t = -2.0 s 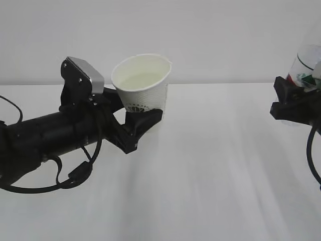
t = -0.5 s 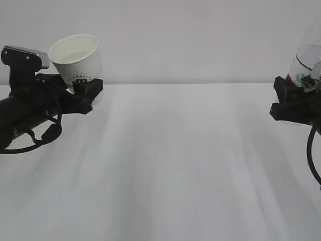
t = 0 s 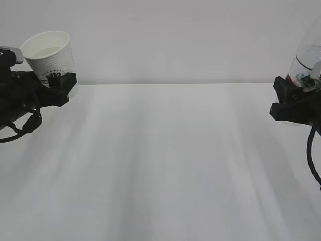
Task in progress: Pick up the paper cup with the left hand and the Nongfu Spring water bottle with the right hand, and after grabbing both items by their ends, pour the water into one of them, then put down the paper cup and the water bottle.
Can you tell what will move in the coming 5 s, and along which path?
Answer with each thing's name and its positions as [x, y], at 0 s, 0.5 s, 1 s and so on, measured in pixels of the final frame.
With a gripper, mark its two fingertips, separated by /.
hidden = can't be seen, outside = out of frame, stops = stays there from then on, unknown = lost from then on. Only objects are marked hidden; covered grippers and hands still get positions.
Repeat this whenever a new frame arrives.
white paper cup: [51, 66] [32, 64] [24, 68] [28, 83] [37, 96] [42, 102] [43, 102] stops
robot's left gripper: [50, 73]/[73, 76] [28, 72]/[51, 73] [22, 77]/[45, 77] [27, 91]/[48, 90] [34, 110]/[54, 109] [40, 110]/[60, 109] [41, 110]/[61, 109] [38, 114]/[64, 113] [34, 107]/[61, 105] [22, 126]/[50, 125] [10, 104]/[38, 105]
robot's right gripper: [277, 86]/[303, 82] [277, 86]/[303, 82] [277, 86]/[303, 82] [276, 87]/[303, 82] [276, 89]/[302, 83] [276, 89]/[302, 83] [276, 90]/[302, 84] [276, 91]/[302, 85] [276, 91]/[302, 85] [276, 91]/[302, 85] [276, 94]/[303, 88]

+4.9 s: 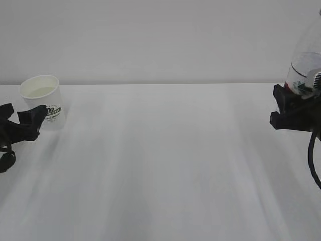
clear water bottle with red label: [306, 74] [307, 74] [317, 72] [315, 66] [294, 64] [277, 67] [261, 71] [257, 75] [256, 80] [255, 84] [255, 84]
robot's left gripper: [14, 108]/[42, 108] outside/[28, 105] outside/[24, 119] outside/[27, 120] stops
robot's right gripper: [276, 94]/[303, 88] [276, 94]/[303, 88] [286, 91]/[313, 88] [285, 85]/[312, 81] [264, 87]/[289, 83] [248, 88]/[270, 85] [238, 90]/[258, 87] [233, 97]/[252, 94] [235, 99]/[254, 96] [232, 96]/[258, 94] [234, 98]/[262, 95]

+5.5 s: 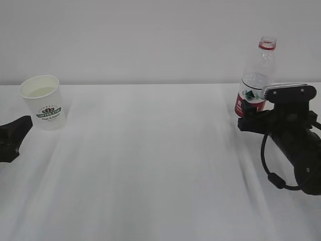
robot's left gripper: [0, 117]/[27, 120] outside/[19, 107] outside outside outside outside stops
robot's right gripper: [242, 107]/[272, 103] [259, 103]/[291, 98] [275, 74]/[311, 69] [287, 69]/outside [302, 74]/outside outside outside outside stops

